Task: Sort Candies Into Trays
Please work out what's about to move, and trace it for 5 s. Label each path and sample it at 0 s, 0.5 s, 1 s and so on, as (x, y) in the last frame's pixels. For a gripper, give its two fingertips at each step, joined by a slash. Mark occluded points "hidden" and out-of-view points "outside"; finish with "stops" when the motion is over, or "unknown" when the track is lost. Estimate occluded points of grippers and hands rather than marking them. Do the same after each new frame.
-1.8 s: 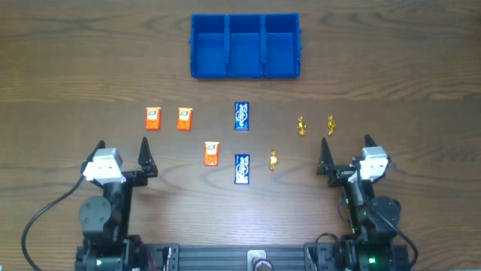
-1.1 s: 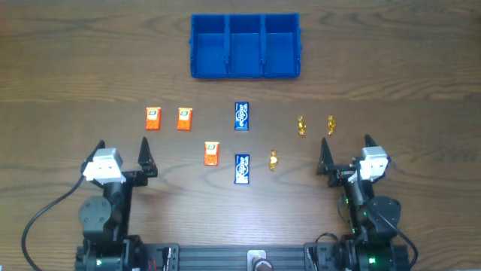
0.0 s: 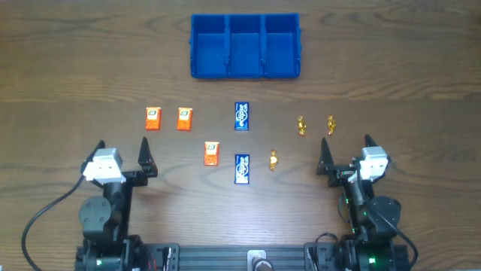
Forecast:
orange Tic Tac box: (153, 118) (153, 118) (153, 118) hidden hidden hidden hidden hidden (213, 58) stops
robot's left gripper: (108, 135)/(149, 136) (108, 135)/(149, 136) (112, 93)/(151, 92) (144, 117)/(176, 117) (145, 114)/(172, 114) (152, 114)/(162, 114) (180, 13)/(193, 14) (209, 28)/(220, 28) (178, 31)/(212, 31) (172, 118)/(200, 118) (183, 117)/(199, 117)

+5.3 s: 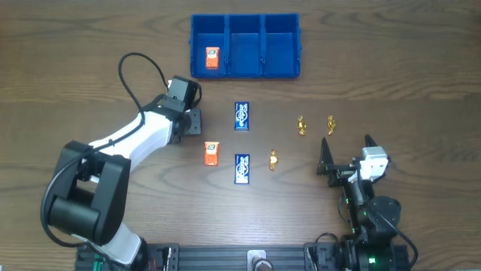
orange Tic Tac box: hidden (191, 33) hidden (212, 59) stops
orange Tic Tac box: (211, 154) (211, 154) (211, 154) (211, 154) (211, 154) hidden hidden hidden hidden (212, 59) (212, 59)
robot's left gripper: (187, 116)/(197, 116) (194, 18)/(207, 17) (211, 38)/(222, 38) (198, 35)/(230, 36) (203, 141)/(230, 142) (209, 151)/(228, 152) (210, 145)/(220, 145) (205, 21)/(217, 20) (203, 37)/(226, 37) outside (83, 125)/(130, 123)

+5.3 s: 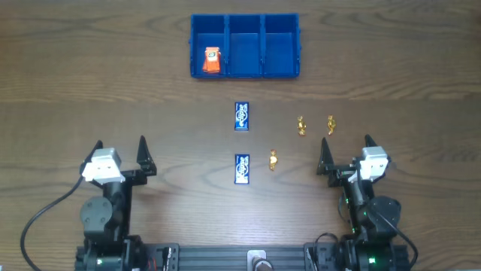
robot's right gripper: (325, 139)/(365, 136) (325, 139)/(365, 136) (303, 146)/(337, 136) (229, 154)/(263, 144) (227, 178)/(261, 175) (233, 169)/(256, 169) (238, 169)/(249, 169) (251, 14)/(266, 15) (240, 35)/(251, 34) (233, 47)/(264, 44) (227, 117)/(259, 114)

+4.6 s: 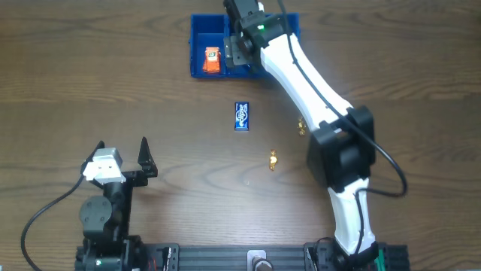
blue Eclipse gum packet: (241, 116) (241, 116) (241, 116) hidden hidden (237, 56) stops
robot's right gripper: (237, 56)/(269, 52) (227, 120)/(258, 117) (235, 120)/(251, 119) (239, 113)/(250, 113) (243, 14)/(256, 13) (238, 38)/(249, 38) (241, 37)/(280, 34) (257, 144)/(292, 141) (256, 161)/(290, 160) (264, 160)/(281, 160) (267, 160)/(281, 160)

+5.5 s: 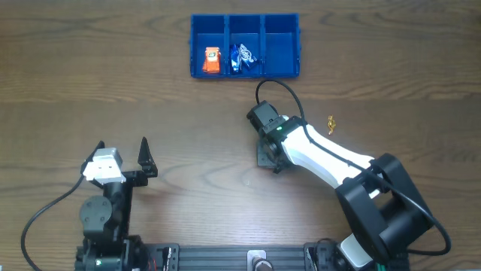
robot's right gripper: (272, 159)/(277, 159) (277, 105)/(283, 105) (283, 28)/(288, 28) (280, 37)/(290, 37) (281, 54)/(303, 53) (295, 123)/(314, 123) (295, 123)/(312, 124) (298, 123)/(308, 123) (299, 123)/(306, 124) (296, 116)/(300, 117) (285, 8)/(290, 9)

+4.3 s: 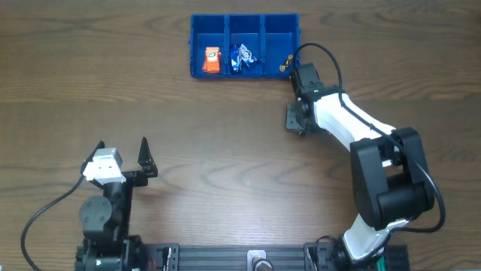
robot's right gripper: (300, 123)/(305, 123) (291, 28)/(296, 28) (279, 34)/(284, 34) (281, 40)/(297, 40) (336, 103)/(352, 106) (327, 121)/(342, 124) (325, 122)/(339, 125) (328, 123)/(336, 125) (328, 124)/(332, 125) (299, 32)/(304, 32) (280, 30)/(284, 30)

